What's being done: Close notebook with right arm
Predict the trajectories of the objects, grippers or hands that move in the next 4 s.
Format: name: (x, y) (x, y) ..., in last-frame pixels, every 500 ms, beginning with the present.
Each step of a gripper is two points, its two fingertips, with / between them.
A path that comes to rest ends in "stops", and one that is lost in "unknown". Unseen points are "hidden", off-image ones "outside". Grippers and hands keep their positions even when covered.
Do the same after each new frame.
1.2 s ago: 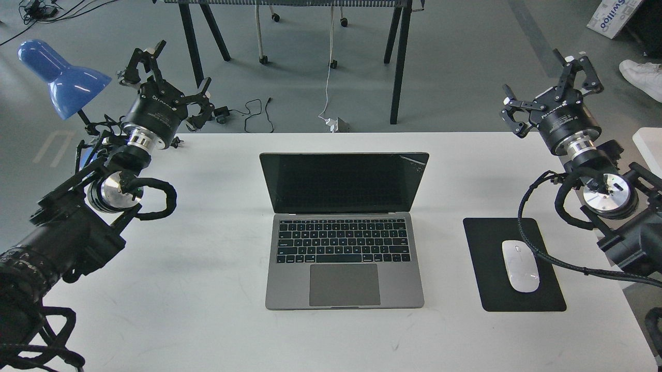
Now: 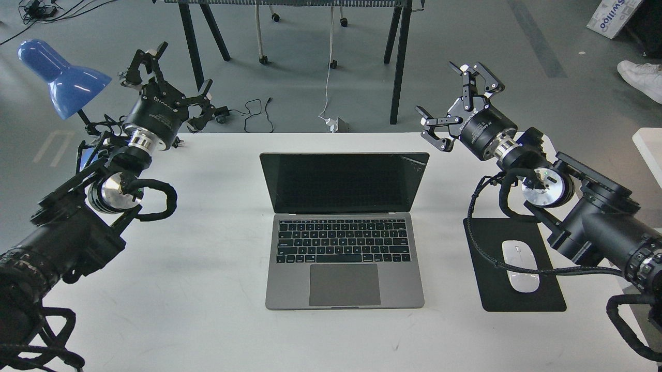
grey laptop: (344, 229) (344, 233) (344, 251) (344, 260) stops
robot's right gripper: (449, 66)/(419, 106) (425, 73)/(398, 114) (427, 115)/(405, 158) (397, 178)/(389, 221) (386, 227)/(390, 266) (384, 244)/(391, 283) (382, 243)/(388, 281) (459, 84)/(435, 127) (534, 61)/(490, 94)

